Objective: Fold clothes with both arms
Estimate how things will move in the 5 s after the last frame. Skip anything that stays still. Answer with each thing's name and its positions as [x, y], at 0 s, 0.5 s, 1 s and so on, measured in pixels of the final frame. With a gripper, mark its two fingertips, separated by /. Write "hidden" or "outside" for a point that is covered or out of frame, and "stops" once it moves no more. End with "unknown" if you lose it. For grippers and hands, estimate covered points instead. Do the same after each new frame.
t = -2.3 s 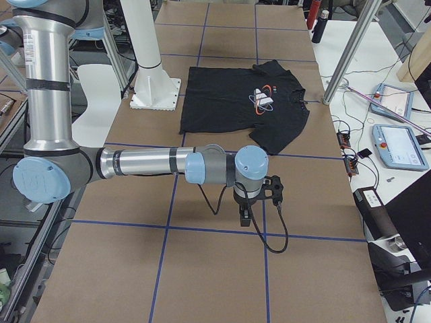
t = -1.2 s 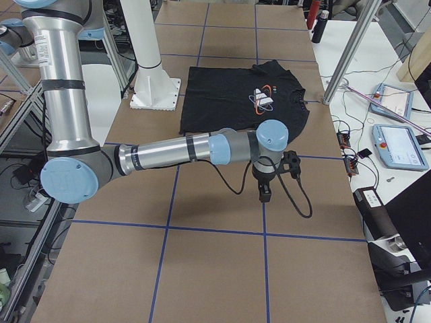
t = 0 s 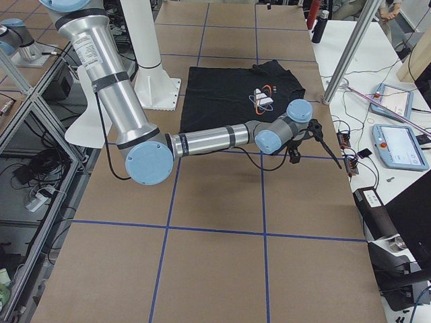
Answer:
robot's right gripper: [285, 143]/[291, 160] [280, 138]/[287, 153] [276, 139]/[282, 153] [273, 142]/[279, 155] [270, 144]/[275, 156] [271, 148]/[274, 153] [273, 147]/[274, 148] [276, 136]/[276, 136] [279, 108]/[279, 108] [283, 100]/[283, 100] [283, 99]/[284, 101]

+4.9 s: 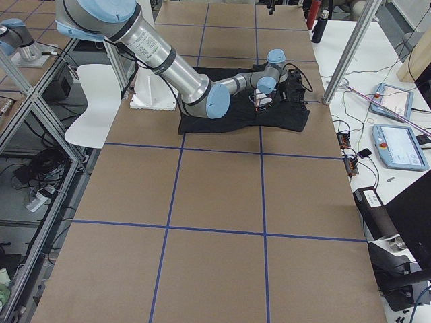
robot's left gripper: [272, 11]/[270, 15] [273, 20]/[271, 23] [276, 41]/[276, 44] [277, 51]/[277, 56] [276, 56]/[275, 60] [275, 58]/[275, 62] [274, 59]/[274, 62] [274, 61]/[274, 62] [274, 61]/[274, 61] [275, 57]/[275, 57] [273, 68]/[273, 68]
robot's right gripper: [283, 100]/[284, 100] [283, 89]/[285, 98] [277, 79]/[278, 94] [272, 78]/[272, 94] [268, 80]/[268, 97] [268, 81]/[268, 98] [268, 82]/[268, 98] [268, 82]/[268, 98] [269, 82]/[269, 98] [269, 83]/[269, 99] [269, 86]/[269, 102]

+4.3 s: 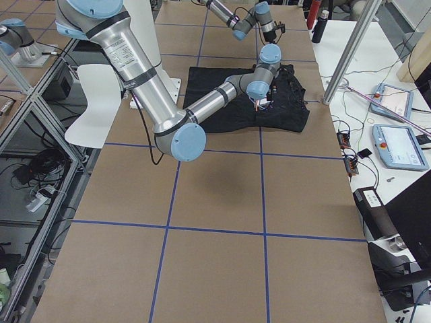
robot's left gripper: [275, 58]/[275, 58] [273, 62]/[273, 62] [278, 78]/[278, 78] [278, 81]/[278, 81] [277, 78]/[279, 80] [259, 65]/[262, 66] [240, 51]/[244, 51] [229, 45]/[232, 44] [227, 43]/[229, 40] stops
robot's right gripper: [269, 82]/[269, 99] [269, 85]/[269, 101] [268, 86]/[268, 103] [268, 87]/[268, 104] [268, 88]/[267, 105] [260, 89]/[258, 106] [238, 101]/[235, 117] [213, 107]/[210, 124] [191, 116]/[188, 131] [183, 119]/[181, 134] [182, 121]/[180, 133]

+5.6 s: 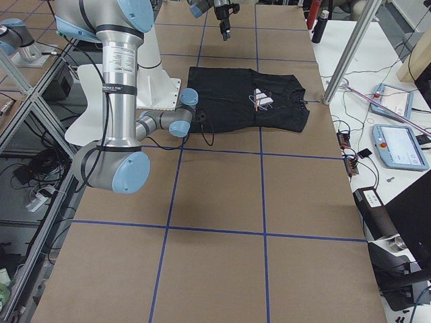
robot's left gripper: [225, 41]/[228, 39] [225, 41]/[228, 39] [224, 41]/[227, 38] [213, 46]/[216, 44] [197, 56]/[201, 55] [193, 60]/[196, 61] [192, 63]/[196, 64] [192, 66]/[195, 68] stops
robot's right gripper: [182, 123]/[180, 134] [182, 125]/[180, 134] [181, 129]/[181, 129] [183, 124]/[183, 124] [183, 118]/[183, 118] [185, 114]/[185, 114] stops

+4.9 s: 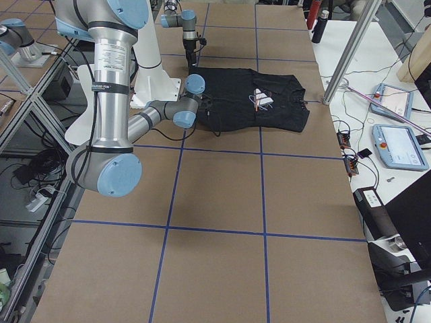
black printed T-shirt: [244, 100] [244, 100] [243, 99] [240, 97] [228, 94] [220, 92] [223, 93] [230, 92] [238, 92] [241, 92] [244, 93]
robot's left gripper: [189, 68]/[193, 70] [190, 69]/[192, 71] [191, 70]/[191, 70] [189, 61]/[189, 61] [178, 50]/[178, 50] [168, 44]/[168, 44] [179, 43]/[179, 43] [204, 45]/[204, 45] [226, 41]/[226, 41] [243, 48]/[243, 48] [250, 54]/[250, 54]
robot's right gripper: [186, 113]/[186, 113] [186, 113]/[186, 113] [186, 113]/[186, 113] [185, 112]/[185, 112] [176, 111]/[176, 111] [163, 110]/[162, 111] [176, 108]/[176, 108] [205, 103]/[205, 104] [230, 105]/[230, 106] [249, 107]/[249, 107] [261, 110]/[261, 110]

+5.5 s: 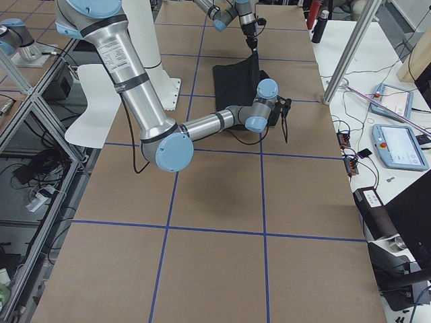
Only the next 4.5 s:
robot's left gripper: [253, 55]/[254, 55] [260, 54]/[260, 54] [261, 56]/[261, 56] [261, 56]/[261, 56] [261, 56]/[261, 56] [260, 51]/[265, 52] [261, 47]/[267, 47] [260, 42]/[266, 41] stops
robot's right gripper: [267, 114]/[266, 114] [269, 115]/[269, 115] [272, 117]/[272, 117] [276, 116]/[276, 116] [277, 115]/[277, 116] [277, 105]/[273, 119] [258, 103]/[253, 118] [234, 109]/[227, 123] [226, 113]/[220, 126] [222, 117]/[221, 120]

